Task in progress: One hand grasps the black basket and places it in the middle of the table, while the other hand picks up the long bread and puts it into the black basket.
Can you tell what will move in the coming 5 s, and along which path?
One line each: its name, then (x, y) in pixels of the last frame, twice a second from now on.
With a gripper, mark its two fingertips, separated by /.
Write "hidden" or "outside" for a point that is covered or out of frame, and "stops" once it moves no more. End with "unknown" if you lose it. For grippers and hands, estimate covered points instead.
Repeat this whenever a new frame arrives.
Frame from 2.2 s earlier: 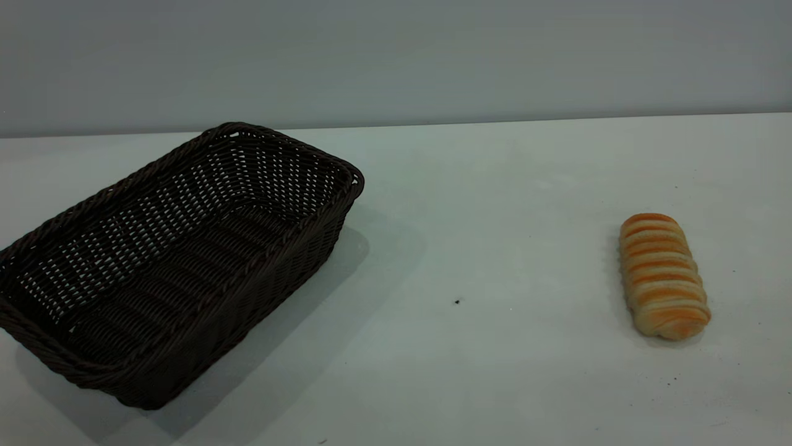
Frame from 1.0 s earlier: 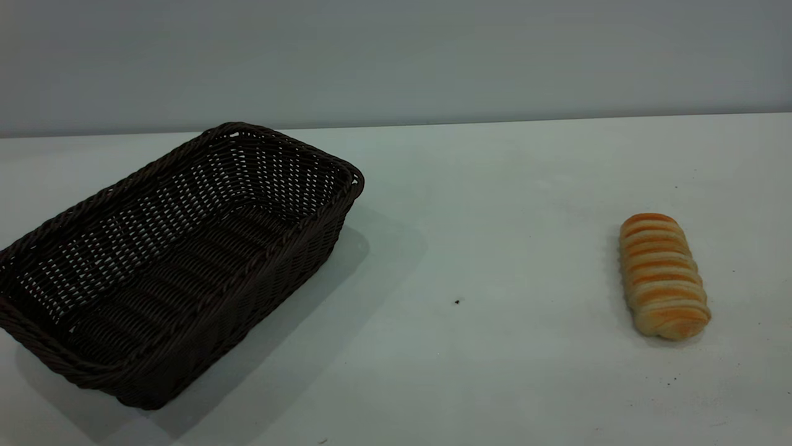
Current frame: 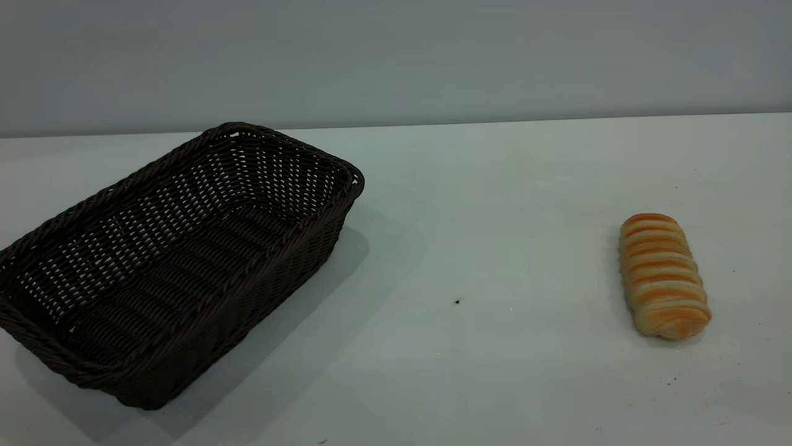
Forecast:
black wicker basket: (176, 263) (176, 263) (176, 263) (176, 263) (176, 263) (205, 259) (249, 254) (316, 254) (345, 265) (368, 277) (371, 279)
robot's left gripper: outside outside outside outside/(50, 261) outside/(66, 312) (28, 359)/(100, 330) (84, 325)/(105, 315) (137, 289)/(156, 286) (185, 264)/(202, 262) (203, 280)/(223, 279) (185, 261)/(246, 255)

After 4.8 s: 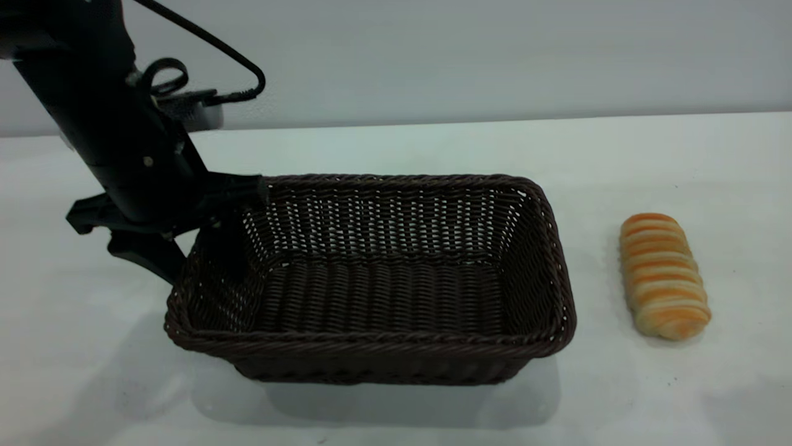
long ridged bread: (663, 276) (663, 276) (663, 276) (663, 271) (658, 198) (546, 156) (451, 277) (433, 298) stops
robot's left gripper: (189, 277)/(248, 271) (166, 198)/(223, 195) (135, 118)/(197, 112) (109, 60)/(174, 51) (93, 34)/(159, 25) (93, 36)/(159, 26) outside outside outside outside outside
robot's right gripper: outside (727, 198)/outside (643, 269)/(698, 266) (651, 288)/(675, 285) (668, 200)/(671, 199) (563, 155)/(565, 155) (452, 196)/(471, 190) (464, 126)/(501, 113) outside outside outside

